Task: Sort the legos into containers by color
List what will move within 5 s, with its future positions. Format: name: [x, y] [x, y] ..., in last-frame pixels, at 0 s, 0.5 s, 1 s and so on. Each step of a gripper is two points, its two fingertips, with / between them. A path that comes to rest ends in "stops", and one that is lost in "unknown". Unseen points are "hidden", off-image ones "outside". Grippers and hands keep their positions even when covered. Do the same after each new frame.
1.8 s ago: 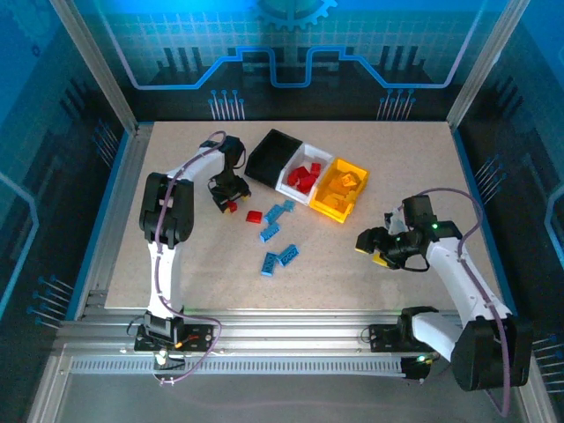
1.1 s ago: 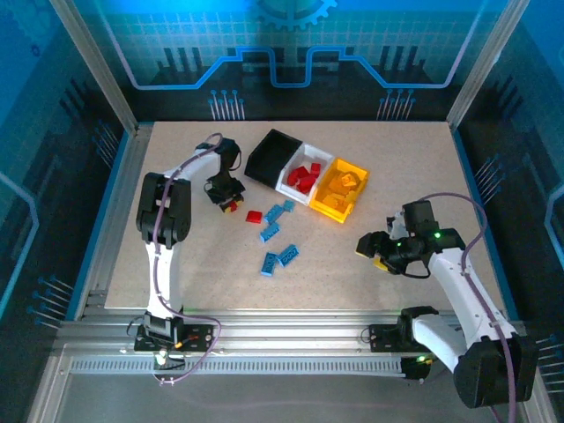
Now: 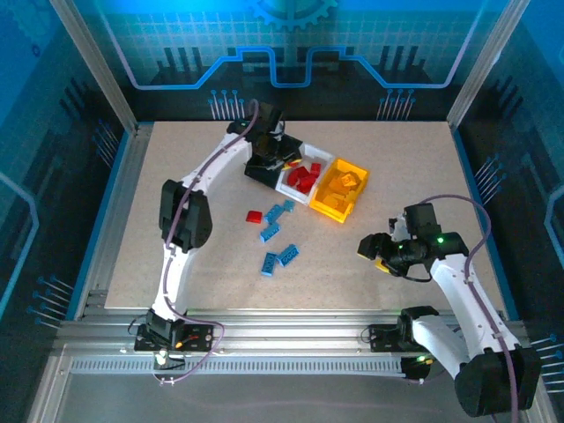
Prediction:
robot's left gripper: [291, 165]/[297, 161] [293, 171]/[307, 163] [259, 182]/[281, 178] [237, 213]/[262, 210] [242, 217]/[265, 215] [240, 218]/[259, 215] [237, 217]/[259, 214] [239, 212]/[260, 210] [240, 215]/[260, 213] [240, 217]/[260, 215] [242, 217]/[255, 215]
robot's right gripper: [359, 252]/[375, 263] [361, 250]/[377, 260] [359, 250]/[374, 261] [353, 249]/[369, 259] [344, 248]/[361, 257] [344, 247]/[361, 256] [341, 249]/[357, 257] stops

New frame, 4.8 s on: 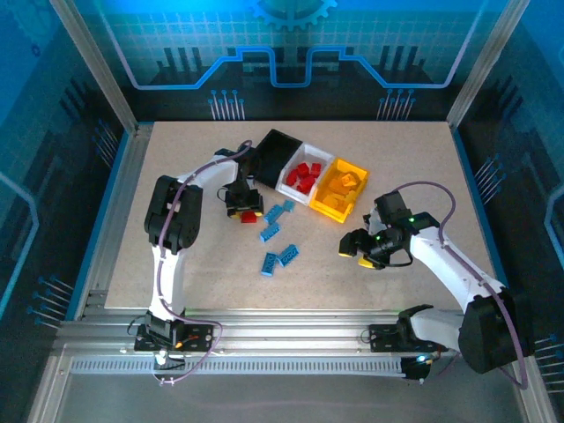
red lego brick: [248, 217] [256, 207] [269, 192] [297, 167] [300, 176] stops
long blue lego brick: [270, 232] [270, 232] [270, 232] [270, 232] [270, 232] [270, 232] [268, 233] [259, 200] [267, 158] [275, 153] [283, 156]
robot's left gripper: [241, 217]/[257, 216] [243, 217]/[256, 215] [263, 192]/[274, 186] [294, 169]/[304, 161] [289, 173]/[308, 160] [249, 221]/[269, 223] [263, 232]/[274, 236] [259, 211]/[266, 212] [263, 147]/[270, 144] [258, 169]/[274, 165] [259, 206]/[276, 214]
robot's right gripper: [341, 253]/[358, 261] [342, 252]/[359, 260] [342, 252]/[359, 260] [347, 253]/[365, 261] [349, 253]/[366, 261] [339, 257]/[357, 264] [340, 259]/[358, 265] [328, 263]/[346, 268] [322, 248]/[341, 252] [326, 251]/[345, 255] [324, 256]/[343, 260]

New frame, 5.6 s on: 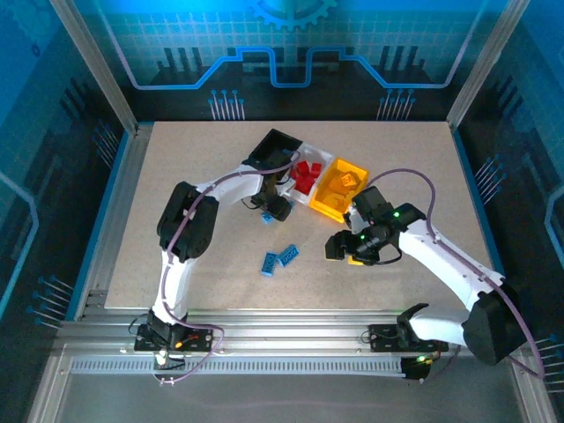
long blue lego brick: [271, 213] [272, 216] [252, 192] [258, 164] [268, 161] hidden hidden hidden hidden [269, 166] [269, 166]
small blue lego brick: [288, 205] [288, 205] [288, 205] [288, 205] [288, 205] [288, 206] [288, 206] [288, 207] [282, 185] [273, 148] [274, 146]
robot's left gripper: [266, 207]/[281, 216] [268, 212]/[277, 218] [246, 210]/[254, 212] [260, 143]/[269, 141] [267, 154]/[280, 152] [263, 176]/[283, 176] [276, 204]/[295, 209] [281, 203]/[297, 207] [278, 209]/[287, 211] [252, 159]/[261, 156] [265, 147]/[278, 141]
robot's right gripper: [329, 257]/[348, 261] [328, 258]/[348, 262] [325, 255]/[345, 259] [324, 251]/[344, 255] [332, 253]/[352, 258] [332, 255]/[352, 260] [333, 260]/[352, 265] [337, 264]/[356, 269] [336, 264]/[355, 269] [331, 264]/[350, 269] [329, 254]/[348, 258]

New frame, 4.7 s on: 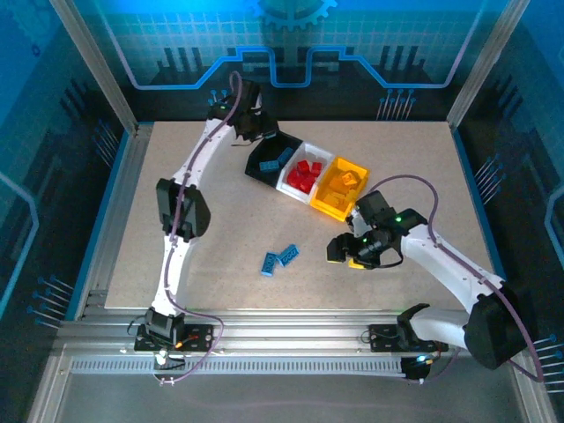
small blue lego brick: [269, 133] [276, 150] stops
long blue lego brick: [287, 255] [287, 255] [287, 255] [287, 255] [287, 256] [289, 221] [290, 178] [290, 144] [284, 152] stops
robot's left gripper: [264, 133]/[273, 130] [262, 159]/[279, 152] [261, 220]/[283, 223] [274, 242]/[291, 251] [284, 250]/[297, 258] [290, 240]/[297, 243] [272, 168]/[279, 164] [284, 144]/[290, 138] [272, 146]/[285, 133] [257, 197]/[289, 196] [261, 250]/[285, 255]
robot's right gripper: [330, 259]/[348, 264] [328, 254]/[347, 259] [331, 262]/[350, 270] [353, 276]/[370, 286] [356, 287]/[374, 298] [352, 287]/[370, 298] [348, 276]/[367, 284] [346, 270]/[364, 277] stops

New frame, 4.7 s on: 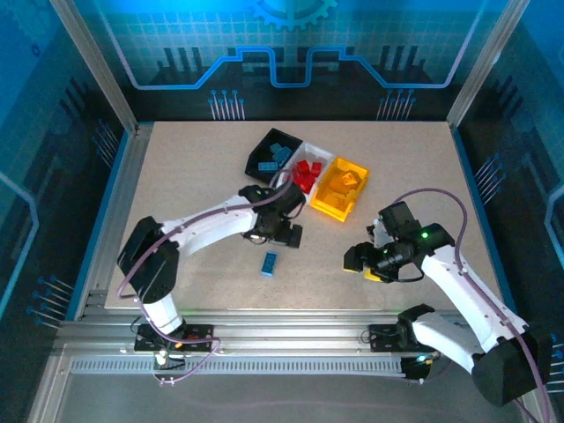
long blue lego brick: [269, 263] [272, 265] [274, 256] [275, 203] [276, 150] [278, 160] stops
robot's left gripper: [259, 235]/[290, 241] [260, 255]/[283, 259] [269, 261]/[279, 262] [260, 194]/[269, 190] [272, 147]/[279, 142] [268, 160]/[282, 148] [244, 156]/[269, 141] [193, 205]/[225, 195] [149, 222]/[181, 211] [170, 204]/[199, 198] [182, 198]/[211, 197]
robot's right gripper: [345, 267]/[364, 275] [350, 273]/[368, 280] [351, 277]/[369, 285] [347, 275]/[365, 284] [342, 251]/[360, 259] [352, 256]/[370, 265] [349, 245]/[368, 252] [354, 214]/[380, 209] [367, 204]/[391, 201] [364, 200]/[389, 196] [362, 199]/[391, 194]

